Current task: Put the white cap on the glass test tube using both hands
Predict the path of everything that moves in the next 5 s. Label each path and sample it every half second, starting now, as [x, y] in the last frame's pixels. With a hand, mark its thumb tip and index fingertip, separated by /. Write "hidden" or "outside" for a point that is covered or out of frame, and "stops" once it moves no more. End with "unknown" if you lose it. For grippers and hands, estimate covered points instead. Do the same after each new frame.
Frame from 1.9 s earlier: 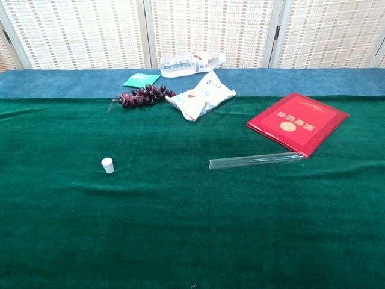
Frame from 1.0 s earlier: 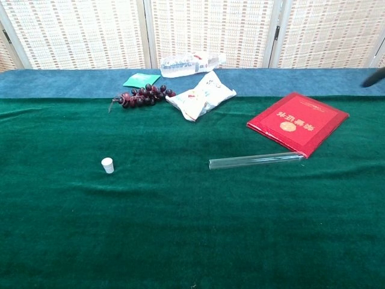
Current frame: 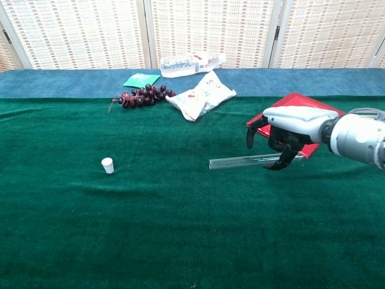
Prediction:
glass test tube: [257, 160] [257, 160] [257, 162] [254, 154] [269, 126] [287, 114] [297, 111] [299, 115] [302, 117] stops
left robot hand: outside outside outside outside [0, 128]/[4, 97] [36, 144]/[51, 116] [75, 161]/[95, 138] [97, 167]/[111, 152] [103, 167]/[115, 155] [104, 167]/[113, 157] [100, 163]/[107, 154]
right robot hand: [264, 167]/[250, 148] [258, 168]/[249, 154] [255, 169]/[250, 157] [251, 160]/[249, 150] [265, 133]/[265, 121] [283, 121]/[284, 109] [294, 119]/[295, 107] [296, 123]/[297, 111] [300, 125]/[301, 113] stops

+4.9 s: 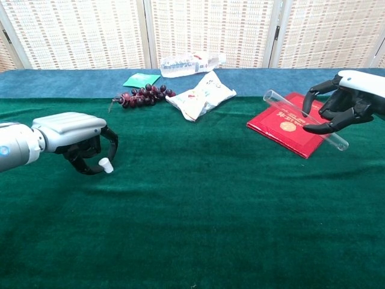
glass test tube: [306, 120] [295, 116] [224, 102] [188, 97] [183, 98] [183, 96] [182, 92] [184, 91] [187, 93] [193, 103] [197, 131]
white cap: [106, 165] [93, 138] [86, 69] [109, 45] [131, 50] [136, 49] [139, 47] [139, 48] [140, 55] [143, 76] [146, 124]
left robot hand: [103, 168]/[110, 160] [90, 141]/[96, 132] [80, 72]/[87, 60] [102, 48]/[110, 36] [125, 53]/[133, 40] [130, 52]/[138, 39] [134, 50]/[141, 38] [135, 52]/[141, 40] [131, 57]/[150, 25] [117, 64]/[149, 4] [90, 70]/[117, 3]
right robot hand: [304, 128]/[305, 116] [294, 125]/[295, 112] [224, 113]/[226, 100] [188, 108]/[191, 95] [183, 108]/[186, 95] [183, 106]/[186, 94] [181, 102]/[185, 89] [180, 99]/[184, 87] [183, 101]/[187, 89] [191, 110]/[194, 98] [195, 139]/[196, 127]

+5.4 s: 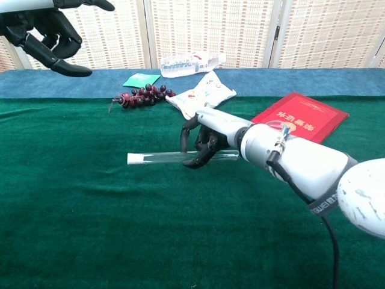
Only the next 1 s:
left robot hand: [91, 72]/[114, 9] [90, 78]/[113, 18] [31, 86]/[47, 37]
right robot hand: [183, 163]/[184, 152] [186, 171]/[176, 141] [269, 96]/[256, 77]

